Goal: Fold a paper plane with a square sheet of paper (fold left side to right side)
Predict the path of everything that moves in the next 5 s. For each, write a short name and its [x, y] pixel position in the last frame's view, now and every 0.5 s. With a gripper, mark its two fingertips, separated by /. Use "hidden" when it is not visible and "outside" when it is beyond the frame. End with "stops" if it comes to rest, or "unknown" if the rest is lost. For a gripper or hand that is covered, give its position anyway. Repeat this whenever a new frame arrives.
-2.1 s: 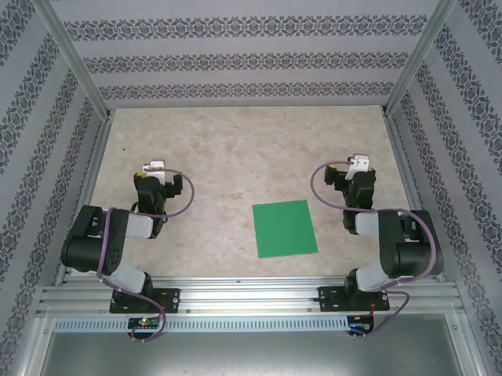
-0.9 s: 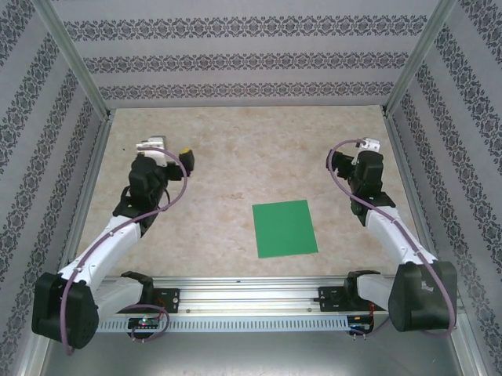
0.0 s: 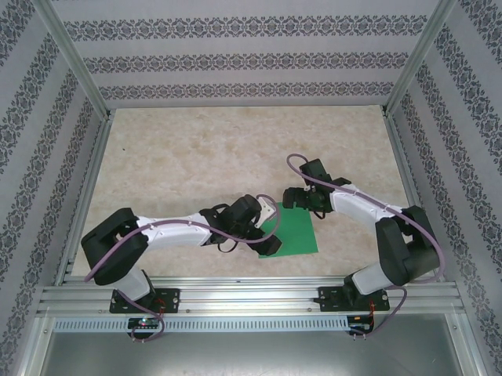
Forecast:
green square paper: [284, 229] [284, 229] [283, 229] [281, 229] [280, 229] [280, 229] [281, 228] [282, 212] [284, 168] [274, 137] [267, 141]
robot's left gripper: [259, 227]/[277, 243] [258, 234]/[276, 250] [259, 234]/[277, 250] [259, 234]/[277, 250] [259, 234]/[277, 250] [259, 234]/[277, 250] [259, 234]/[278, 250] [230, 196]/[251, 205] [221, 164]/[236, 168] [241, 143]/[247, 151] [251, 150]/[251, 150]
robot's right gripper: [288, 202]/[313, 205] [284, 209]/[310, 212] [280, 213]/[304, 215] [276, 217]/[298, 221] [279, 216]/[300, 224] [280, 217]/[298, 225] [281, 221]/[290, 225] [285, 205]/[289, 208] [286, 157]/[288, 159] [282, 131]/[283, 131] [279, 136]/[280, 136]

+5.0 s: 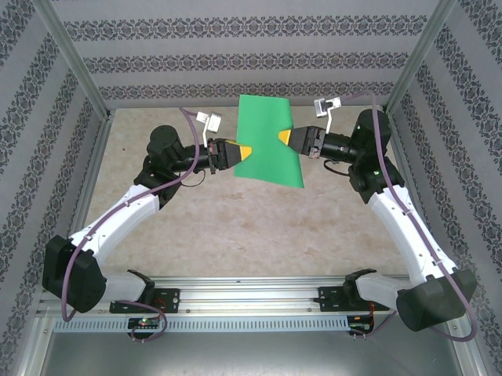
green square paper: [267, 141] [268, 168] [256, 194] [252, 195] [252, 197] [256, 197] [259, 197] stops
robot's left gripper: [251, 150]/[251, 150] [246, 177]/[246, 177] [238, 195]/[239, 195] [234, 198]/[234, 198] [233, 199]/[233, 199] [237, 193]/[247, 192] [250, 196]/[261, 195] [253, 199]/[264, 198] [254, 198]/[265, 197] [248, 197]/[261, 196] [241, 195]/[255, 193]
robot's right gripper: [279, 136]/[280, 136] [291, 157]/[308, 162] [280, 185]/[297, 191] [265, 188]/[274, 193] [262, 188]/[269, 191] [262, 189]/[269, 192] [262, 188]/[269, 192] [270, 178]/[278, 186] [260, 182]/[265, 188] [262, 186]/[263, 187] [265, 187]/[266, 188]

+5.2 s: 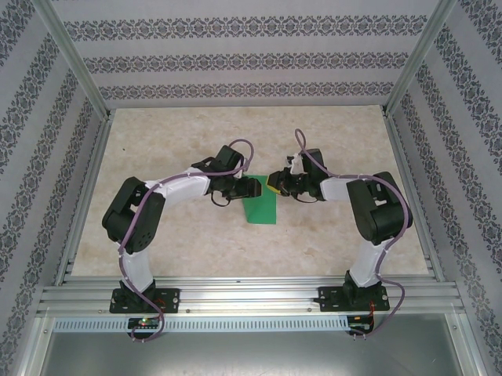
robot's right gripper: [265, 183]/[267, 186] [268, 177]/[273, 184] [258, 184]/[261, 187] [261, 188]/[261, 188] [262, 188]/[262, 188] [272, 179]/[277, 184] [279, 187]/[285, 191] [279, 187]/[285, 191] [279, 187]/[285, 191] [279, 187]/[285, 191] [276, 191]/[281, 194]

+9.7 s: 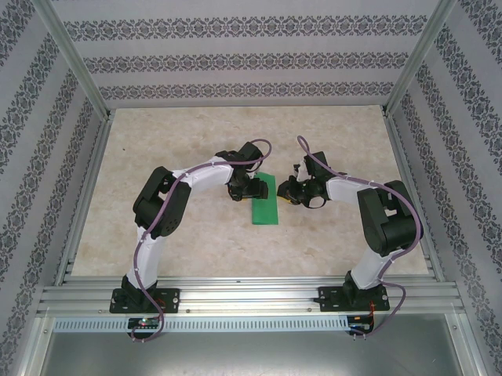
robot's left gripper: [247, 200]/[263, 199] [246, 200]/[262, 199] [246, 200]/[262, 199] [246, 200]/[262, 199] [246, 200]/[263, 198] [253, 192]/[265, 191] [261, 198]/[270, 196] [257, 202]/[266, 200] stops
robot's right gripper: [276, 195]/[279, 197] [280, 193]/[283, 195] [276, 197]/[278, 198] [271, 199]/[273, 201] [272, 202]/[274, 203] [272, 202]/[274, 203] [272, 202]/[274, 203] [272, 202]/[274, 203] [274, 182]/[276, 183] [264, 184]/[266, 185] [265, 185]/[267, 186]

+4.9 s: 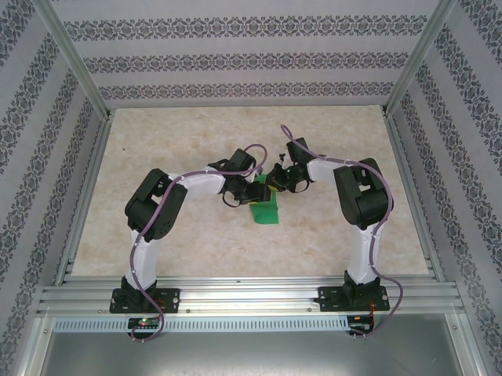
robot's left gripper: [257, 202]/[268, 200] [258, 207]/[268, 208] [260, 214]/[270, 216] [260, 223]/[270, 226] [257, 232]/[268, 236] [259, 212]/[271, 213] [260, 215]/[271, 216] [260, 215]/[271, 216] [260, 216]/[271, 216] [260, 215]/[272, 216] [259, 207]/[271, 207]
robot's right gripper: [265, 185]/[266, 186] [265, 186]/[266, 186] [265, 186]/[266, 187] [265, 186]/[266, 187] [265, 186]/[266, 187] [265, 186]/[266, 187] [265, 183]/[268, 185] [286, 183]/[288, 185] [279, 216]/[280, 216] [279, 221]/[279, 221] [279, 221]/[280, 221]

